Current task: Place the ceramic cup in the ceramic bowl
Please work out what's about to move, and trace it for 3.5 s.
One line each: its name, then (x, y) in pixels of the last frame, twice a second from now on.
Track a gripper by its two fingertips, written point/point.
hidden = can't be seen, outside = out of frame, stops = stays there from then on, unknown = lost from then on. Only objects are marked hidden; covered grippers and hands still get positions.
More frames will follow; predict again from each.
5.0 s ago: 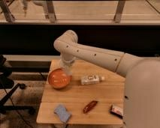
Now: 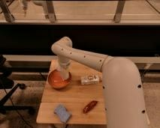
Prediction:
white ceramic cup: (65, 74) (65, 75) (65, 75) (65, 75) (64, 75) (63, 75) (61, 75) (60, 76)
robot's right gripper: (65, 73)/(65, 72) (66, 72)/(65, 72) (66, 73)/(65, 72) (66, 72)/(65, 72) (66, 73)/(65, 71) (69, 76)/(59, 71) (69, 78)/(54, 72) (69, 77)/(54, 71)

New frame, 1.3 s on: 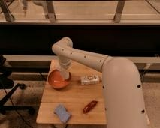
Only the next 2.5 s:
white ceramic cup: (65, 75) (65, 75) (64, 75) (62, 75) (60, 76) (60, 76)
robot's right gripper: (66, 72)/(65, 72) (66, 72)/(65, 72) (68, 75)/(62, 70) (69, 77)/(54, 72) (68, 78)/(53, 73) (71, 77)/(57, 68)

